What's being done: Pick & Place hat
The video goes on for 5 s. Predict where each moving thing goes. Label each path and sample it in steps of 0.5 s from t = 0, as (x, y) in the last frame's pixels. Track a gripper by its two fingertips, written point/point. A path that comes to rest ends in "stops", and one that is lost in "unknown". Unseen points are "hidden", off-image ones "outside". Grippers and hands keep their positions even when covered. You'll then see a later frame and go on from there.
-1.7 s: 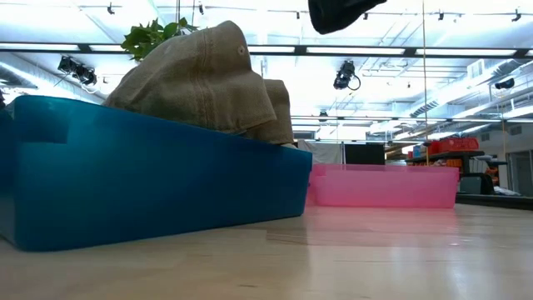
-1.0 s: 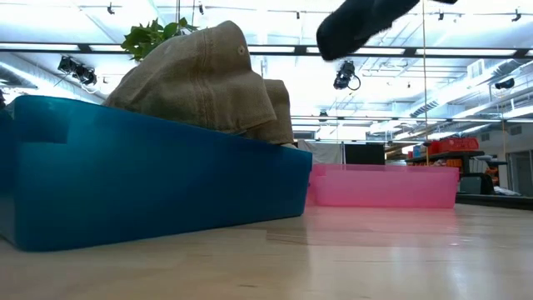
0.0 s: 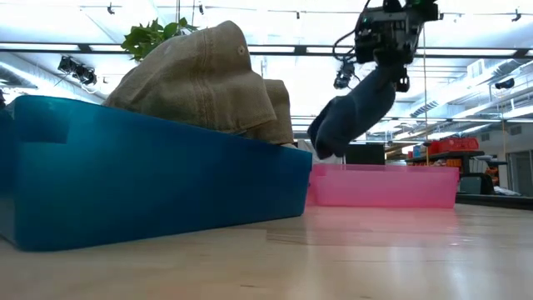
blue baseball cap: (352, 113) (355, 126) (369, 149) (362, 145) (355, 137) (353, 141) (352, 159) (345, 154) (341, 170) (343, 176) (346, 183)
pink plastic bin: (381, 186) (381, 186) (381, 186) (381, 186) (381, 185) (378, 185) (370, 186) (365, 186) stops
robot's right gripper: (377, 89)/(377, 89) (380, 100)/(380, 100) (393, 120)/(393, 120) (384, 116)/(384, 116) (383, 110)/(384, 111) (377, 113)/(377, 114) (371, 139)/(371, 140) (359, 136)/(359, 137) (362, 157)/(363, 158) (363, 157)/(375, 172) (363, 143)/(385, 161)

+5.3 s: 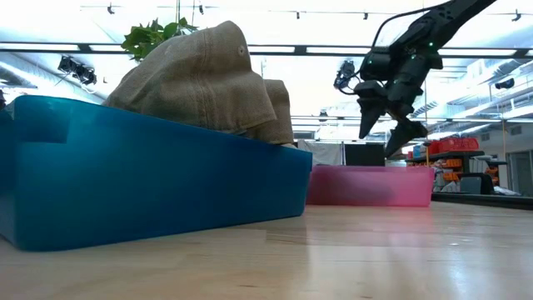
blue baseball cap: hidden hidden hidden hidden hidden hidden hidden (271, 183) (268, 155) (263, 108) (266, 8)
robot's left gripper: outside outside outside (196, 66)/(210, 61) (206, 128)/(222, 126) (208, 162)/(227, 160) (203, 183)/(220, 180) (206, 184)/(208, 184) (197, 154)/(197, 154) (191, 101)/(191, 101) (210, 25)/(210, 25)
robot's right gripper: (360, 137)/(384, 156) (331, 110)/(351, 138) (298, 59)/(309, 98) (320, 2)/(325, 47) outside/(336, 34) stops

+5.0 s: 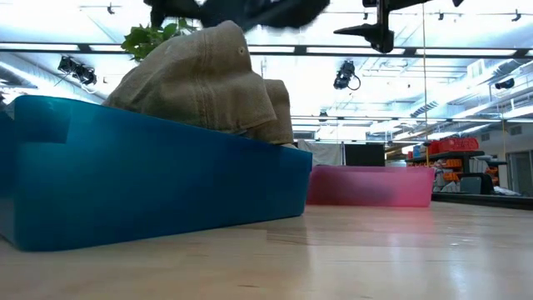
blue baseball cap: (266, 8) hidden (408, 0) (401, 0) (395, 0) (395, 0) (395, 0) (396, 0) (399, 0) hidden hidden
robot's left gripper: (210, 25)/(210, 25) outside outside outside outside outside outside outside outside outside outside
robot's right gripper: outside/(334, 32) outside outside outside outside outside outside outside outside outside outside

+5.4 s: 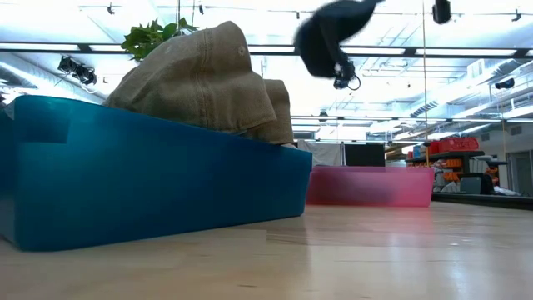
blue baseball cap: (335, 33) (365, 92) (346, 137) (347, 147) (350, 150) (351, 157) (352, 164) stops
robot's right gripper: outside (399, 36)/(399, 36) (377, 92)/(378, 93) (378, 112)/(378, 113) (380, 113)/(380, 114) (385, 133)/(385, 133) (388, 154)/(389, 154) (401, 167)/(401, 167) (401, 168)/(407, 171) (387, 149)/(408, 165) (367, 83)/(377, 99)

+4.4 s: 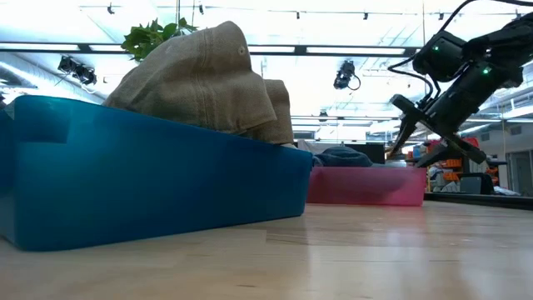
robot's left gripper: outside outside outside outside outside (161, 19)/(161, 19) (145, 15)/(145, 15) (142, 22)/(142, 22) (147, 54)/(147, 54) (146, 79)/(146, 79) (147, 75)/(147, 75)
robot's right gripper: (389, 155)/(410, 170) (372, 104)/(387, 120) (368, 19)/(368, 20) outside outside outside outside outside outside outside outside

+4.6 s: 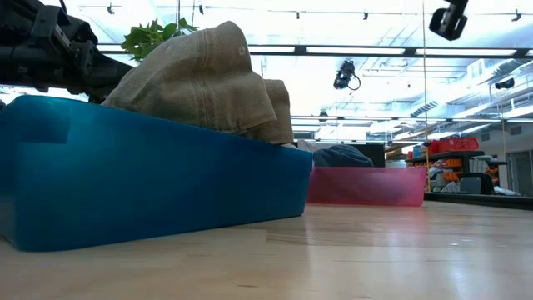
robot's right gripper: outside outside outside outside outside (430, 69)/(430, 69) (426, 77)/(425, 78) stops

